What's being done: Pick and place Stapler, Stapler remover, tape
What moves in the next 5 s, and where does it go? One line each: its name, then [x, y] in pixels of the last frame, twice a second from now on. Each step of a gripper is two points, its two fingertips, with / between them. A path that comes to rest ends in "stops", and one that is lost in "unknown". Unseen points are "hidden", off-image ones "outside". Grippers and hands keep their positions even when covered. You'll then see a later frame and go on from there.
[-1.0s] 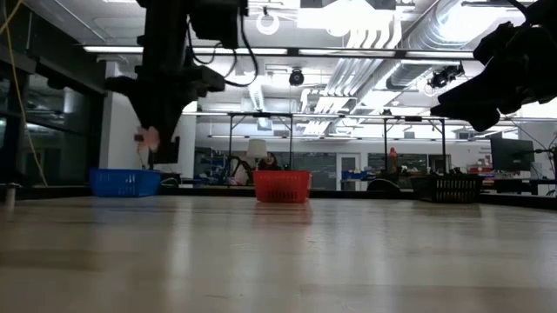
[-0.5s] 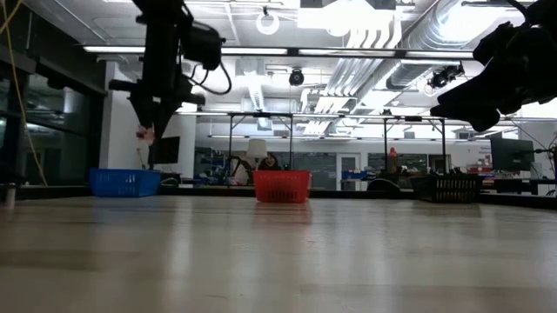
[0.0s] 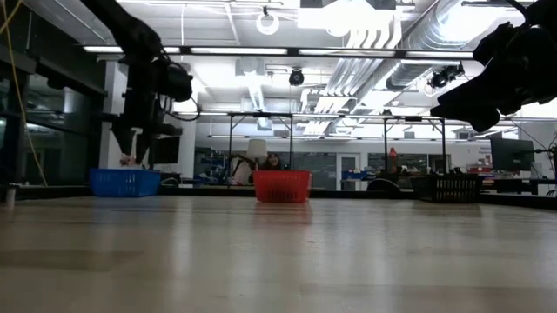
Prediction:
robot's left gripper: [128, 159]/[136, 161] [124, 168]/[133, 170] [122, 168]/[139, 171] [142, 149]/[163, 149] [208, 81]/[224, 68] [237, 27]/[250, 5] outside [156, 31]/[148, 1] [132, 60]/[116, 31] [128, 57]/[105, 33] [138, 38]/[115, 14]

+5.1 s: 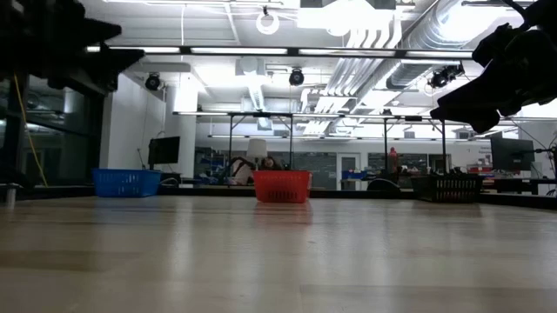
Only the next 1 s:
robot's left gripper: [142, 48]/[120, 26] [146, 83]/[130, 67] [146, 88]/[130, 73]

